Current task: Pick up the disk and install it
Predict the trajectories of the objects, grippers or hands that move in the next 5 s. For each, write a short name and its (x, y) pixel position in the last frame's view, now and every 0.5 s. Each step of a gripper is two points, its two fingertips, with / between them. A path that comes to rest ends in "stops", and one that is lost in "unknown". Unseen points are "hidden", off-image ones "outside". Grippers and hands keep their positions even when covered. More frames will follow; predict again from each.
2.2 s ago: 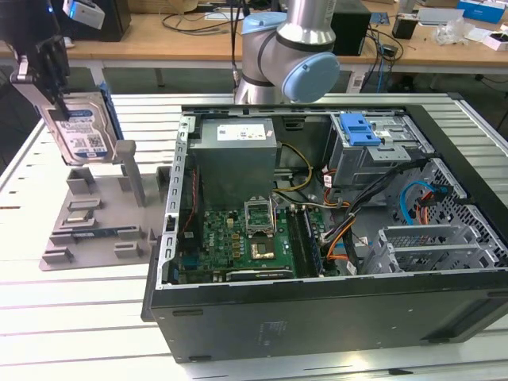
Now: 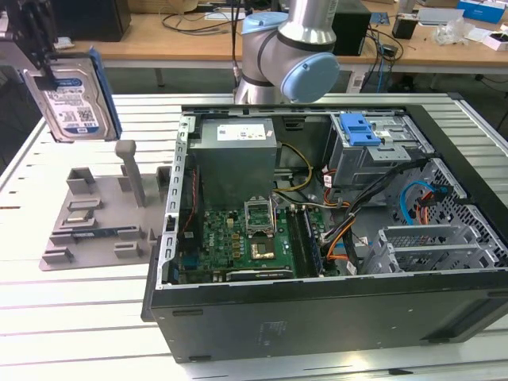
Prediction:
hard disk in blue caddy: (74, 98) (70, 91) (66, 82) (62, 70) (57, 58) (53, 46) (49, 35) (46, 26) (42, 16) (37, 4) (34, 1)
black robot gripper: (48, 88)/(52, 82) (44, 81)/(49, 75) (39, 71)/(44, 65) (33, 56)/(38, 50) (26, 42)/(32, 36) (20, 27)/(25, 21) (16, 18)/(21, 13) outside outside outside outside

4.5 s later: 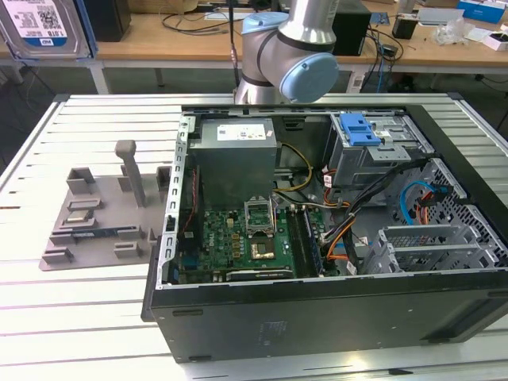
hard disk in blue caddy: (37, 4) (34, 1) (36, 0) (48, 0) (64, 0) (86, 0) (109, 0) (132, 0) (156, 0) (180, 0) (204, 0)

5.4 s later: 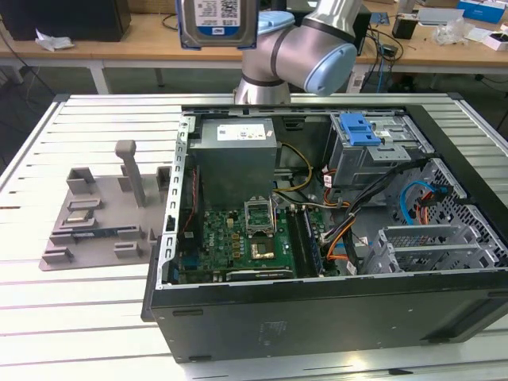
hard disk in blue caddy: (217, 0) (234, 0) (252, 0) (271, 0) (286, 0) (298, 2) (306, 8) (315, 13) (322, 19) (327, 29) (331, 35)

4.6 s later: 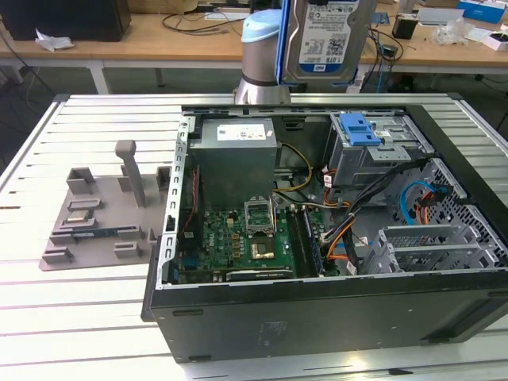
hard disk in blue caddy: (328, 30) (332, 36) (336, 42) (340, 46) (344, 51) (348, 55) (352, 59) (356, 62) (360, 66) (364, 69) (368, 72)
black robot gripper: (318, 4)/(317, 0) (322, 10)/(321, 5) (326, 16)/(324, 10) (330, 21)/(327, 14) (334, 26)/(331, 19) (339, 31)/(336, 23) (343, 36)/(340, 28) (347, 40)/(343, 32) (351, 44)/(347, 36) (355, 48)/(351, 40) (359, 53)/(355, 44)

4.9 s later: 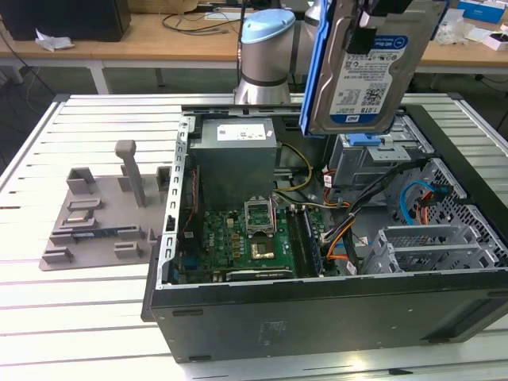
hard disk in blue caddy: (367, 71) (372, 77) (377, 82) (384, 91) (393, 104) (401, 113) (409, 119) (416, 125) (423, 130) (431, 136) (441, 143)
black robot gripper: (358, 52)/(354, 43) (363, 59)/(359, 49) (369, 65)/(364, 55) (376, 77)/(371, 66) (385, 92)/(380, 80) (394, 103)/(388, 91) (403, 110)/(397, 97) (412, 117)/(405, 104) (421, 123)/(414, 110) (430, 130)/(423, 117) (442, 138)/(435, 124)

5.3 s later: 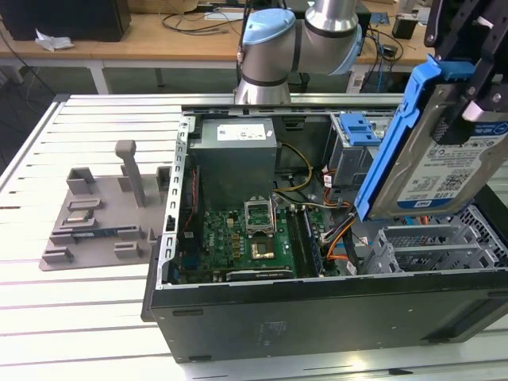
hard disk in blue caddy: (447, 147) (459, 156) (463, 158) (465, 157) (469, 158) (477, 159) (484, 161) (491, 165) (499, 170) (500, 172) (501, 174)
black robot gripper: (449, 142)/(441, 128) (463, 152)/(454, 137) (468, 154)/(459, 139) (469, 154)/(461, 139) (473, 156)/(464, 141) (482, 157)/(473, 142) (488, 159)/(479, 144) (495, 162)/(486, 147) (503, 167)/(493, 152) (504, 170)/(495, 155) (505, 171)/(495, 156)

